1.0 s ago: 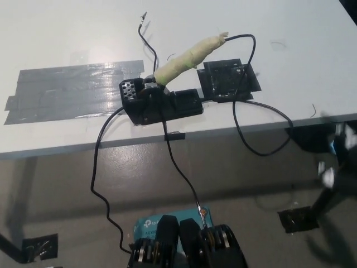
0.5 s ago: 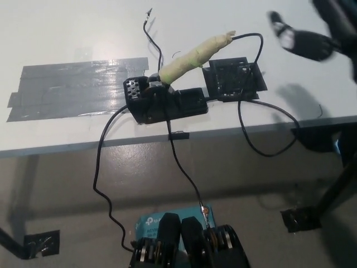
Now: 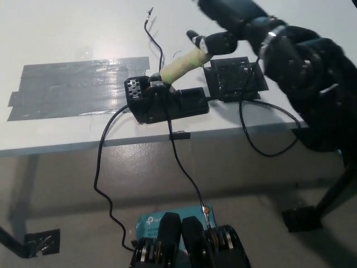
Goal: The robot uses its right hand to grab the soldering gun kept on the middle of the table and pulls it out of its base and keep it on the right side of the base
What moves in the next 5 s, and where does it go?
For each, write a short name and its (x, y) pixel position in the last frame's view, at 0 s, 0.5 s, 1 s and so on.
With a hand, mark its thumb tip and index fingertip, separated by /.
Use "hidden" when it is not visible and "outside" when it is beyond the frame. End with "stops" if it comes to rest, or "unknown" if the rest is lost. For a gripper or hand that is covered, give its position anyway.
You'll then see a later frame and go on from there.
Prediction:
soldering iron with yellow taped handle: (192, 59) (192, 59) (194, 60) (198, 61) (198, 61) (208, 59) hidden hidden (252, 92) (250, 101) (249, 103)
right robot hand: (189, 33)/(177, 0) (188, 70)/(162, 36) (200, 88)/(168, 56) (196, 77)/(170, 53) (195, 75)/(177, 62) (207, 73)/(188, 61) (270, 15)/(261, 12) (279, 2)/(274, 0) (254, 85)/(250, 65) (244, 111)/(240, 84) (246, 117)/(242, 71)

